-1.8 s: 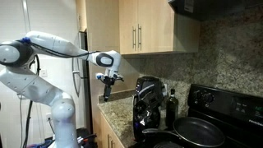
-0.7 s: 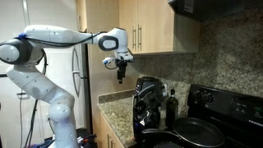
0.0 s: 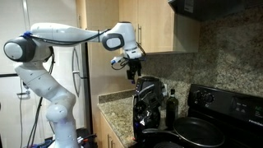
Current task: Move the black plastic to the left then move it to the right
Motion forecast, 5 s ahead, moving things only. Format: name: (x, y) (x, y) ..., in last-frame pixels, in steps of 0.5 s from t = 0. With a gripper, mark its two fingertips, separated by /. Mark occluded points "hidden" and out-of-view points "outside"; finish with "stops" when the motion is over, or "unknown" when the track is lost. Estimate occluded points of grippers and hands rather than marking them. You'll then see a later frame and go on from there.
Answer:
black whey protein bag: (146, 114) (146, 114) (146, 114) (146, 114) (146, 114) (146, 114) (147, 115) (147, 115) (146, 115) (139, 111) (127, 101)
gripper: (135, 83)/(140, 76) (143, 90)/(150, 83) (141, 92)/(152, 87) (137, 91)/(149, 89) (138, 91)/(151, 90) (139, 94)/(152, 93) (143, 100)/(153, 99) (147, 101)/(150, 101) (148, 101)/(148, 101) (140, 95)/(140, 95) (126, 82)/(127, 82)

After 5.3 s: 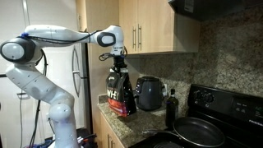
black whey protein bag: (120, 93) (117, 99) (116, 97) (113, 98) (112, 98) (113, 96) stops
gripper: (121, 77)/(121, 77) (119, 84)/(119, 84) (114, 83)/(114, 83) (114, 87)/(114, 87) (114, 84)/(114, 84) (116, 84)/(116, 84) (113, 77)/(117, 75) (108, 71)/(116, 68) (108, 72)/(116, 69) (112, 76)/(119, 73) (113, 77)/(120, 74)

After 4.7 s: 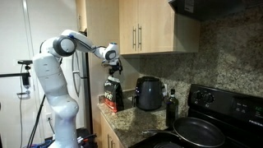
black whey protein bag: (113, 95) (113, 95) (113, 95) (114, 95) (114, 95) (114, 94) (119, 91) (123, 91) (128, 95) (133, 100) (138, 105)
gripper: (113, 77)/(120, 74) (112, 79)/(119, 77) (111, 84)/(118, 82) (114, 83)/(117, 82) (116, 83)/(116, 83) (114, 83)/(114, 83) (118, 79)/(118, 79) (121, 75)/(122, 75) (123, 81)/(123, 81) (132, 81)/(132, 81) (132, 88)/(132, 88)

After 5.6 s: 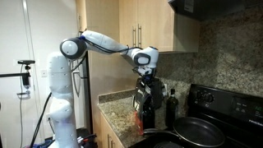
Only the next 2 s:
black whey protein bag: (144, 111) (151, 110) (150, 110) (147, 112) (148, 114)
gripper: (145, 92)/(145, 92) (152, 92)/(152, 92) (148, 91)/(148, 91) (149, 93)/(149, 93) (150, 95)/(151, 95)

